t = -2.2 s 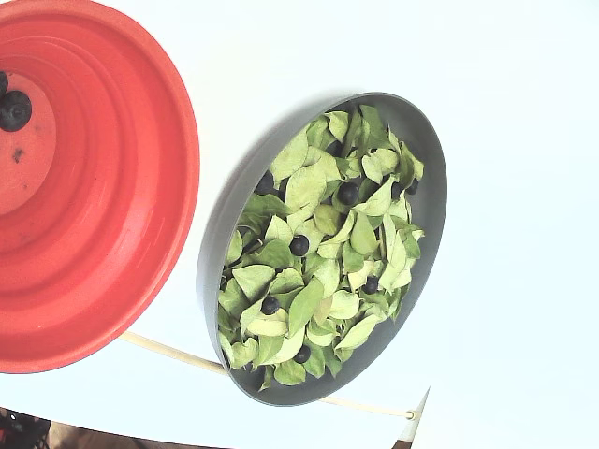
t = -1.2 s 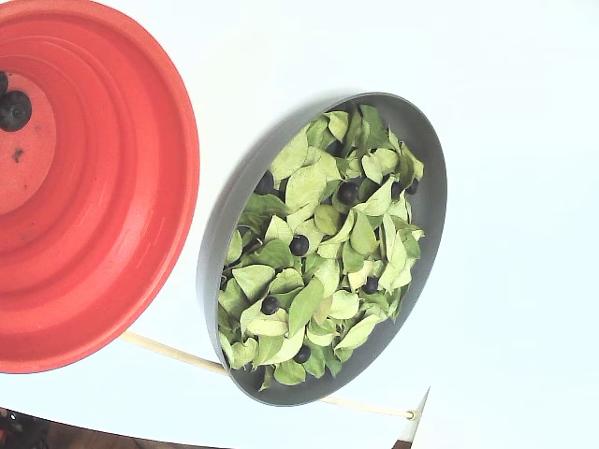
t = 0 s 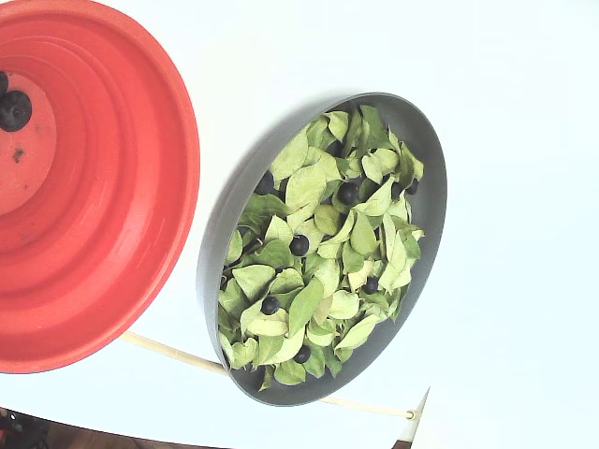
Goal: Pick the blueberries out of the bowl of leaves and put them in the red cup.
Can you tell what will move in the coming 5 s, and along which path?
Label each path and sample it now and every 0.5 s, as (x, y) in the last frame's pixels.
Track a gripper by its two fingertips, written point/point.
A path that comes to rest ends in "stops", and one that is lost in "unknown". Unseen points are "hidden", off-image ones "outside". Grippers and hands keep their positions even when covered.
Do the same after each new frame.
gripper: outside outside outside outside (491, 434)/(496, 423) (480, 419)/(481, 408) (467, 401)/(466, 390) (437, 376)/(433, 365) (456, 360)/(450, 351) (419, 334)/(412, 326) (385, 321)/(377, 313)

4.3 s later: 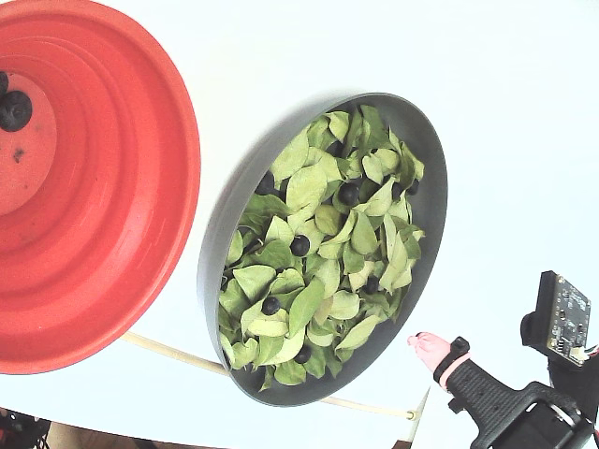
broad oval green leaf: (305, 189) (305, 189) (305, 189) (305, 189) (305, 189) (305, 189) (305, 190) (303, 194) (301, 195) (306, 196) (323, 204)
gripper: (427, 347)/(420, 338) (393, 320)/(385, 312) (386, 309)/(377, 301) (360, 283)/(350, 275) (339, 264)/(328, 256) (330, 254)/(318, 246) (319, 245)/(307, 237) (310, 244)/(299, 237) (303, 242)/(295, 237) (304, 242)/(298, 238) (312, 245)/(307, 243)

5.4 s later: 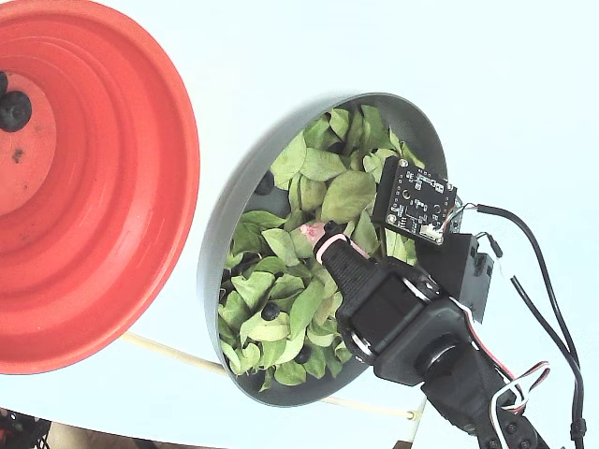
dark blueberry: hidden hidden hidden hidden hidden hidden (256, 265) (171, 235) (28, 185) (4, 182) (7, 186)
broad oval green leaf: (348, 196) (373, 200) (400, 198) (402, 194) (398, 185) (351, 182) (304, 180) hidden hidden (0, 190) (1, 192)
gripper: (337, 238)/(332, 235) (356, 240)/(352, 237) (376, 243)/(372, 240) (374, 240)/(369, 237) (364, 234)/(358, 232) (330, 231)/(323, 229) (271, 242)/(263, 241) (203, 256)/(194, 256) (164, 257)/(130, 256) (197, 259)/(166, 256) (269, 258)/(247, 253)

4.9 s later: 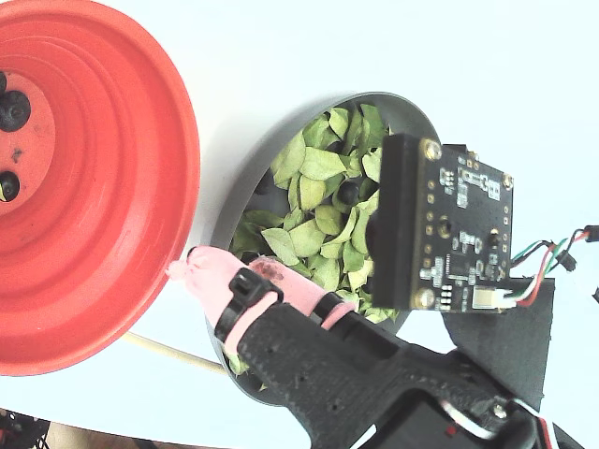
gripper: (254, 258)/(230, 253) (310, 260)/(292, 253) (359, 269)/(345, 260) (391, 293)/(380, 285) (382, 327)/(371, 321) (383, 338)/(372, 332) (369, 337)/(358, 330) (352, 339)/(342, 333) (335, 342)/(325, 335) (316, 342)/(306, 336) (300, 341)/(289, 334)

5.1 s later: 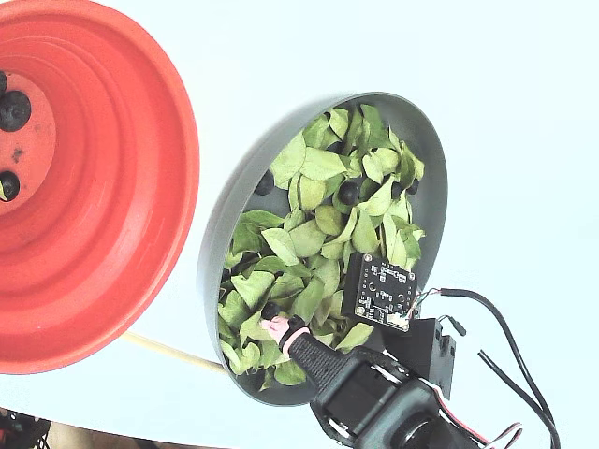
gripper: (297, 337)/(286, 330) (294, 330)/(284, 322) (290, 328)/(281, 319) (289, 323)/(280, 315) (282, 324)/(272, 316) (281, 322)/(272, 314) (276, 319)/(271, 316) (275, 320)/(272, 318) (274, 326)/(271, 324) (288, 324)/(286, 322) (305, 319)/(302, 317)

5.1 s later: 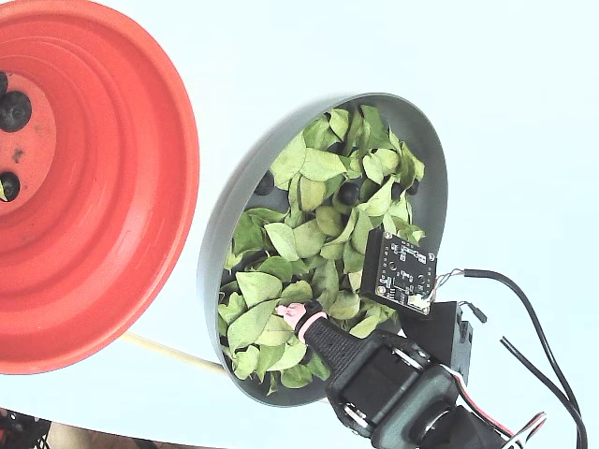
gripper: (307, 320)/(304, 318) (319, 316)/(316, 313) (316, 306)/(313, 304) (299, 300)/(296, 298) (273, 295)/(269, 294) (230, 286)/(225, 285) (165, 273)/(159, 272) (155, 218)/(142, 212) (200, 236)/(186, 228) (277, 244)/(267, 235) (326, 252)/(320, 242)

